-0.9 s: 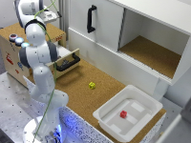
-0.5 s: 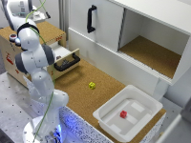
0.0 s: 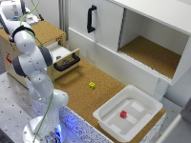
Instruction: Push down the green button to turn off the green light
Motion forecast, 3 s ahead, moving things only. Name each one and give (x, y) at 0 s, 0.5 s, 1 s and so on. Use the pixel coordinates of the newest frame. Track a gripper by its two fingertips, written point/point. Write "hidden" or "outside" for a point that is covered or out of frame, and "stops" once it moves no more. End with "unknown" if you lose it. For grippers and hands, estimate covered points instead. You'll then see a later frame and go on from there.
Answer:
gripper: (27, 30)/(17, 33) (24, 33)/(21, 34) (26, 37)/(25, 37) (27, 39)/(27, 39) (32, 32)/(32, 32) (41, 30)/(32, 32) (50, 33)/(39, 32)

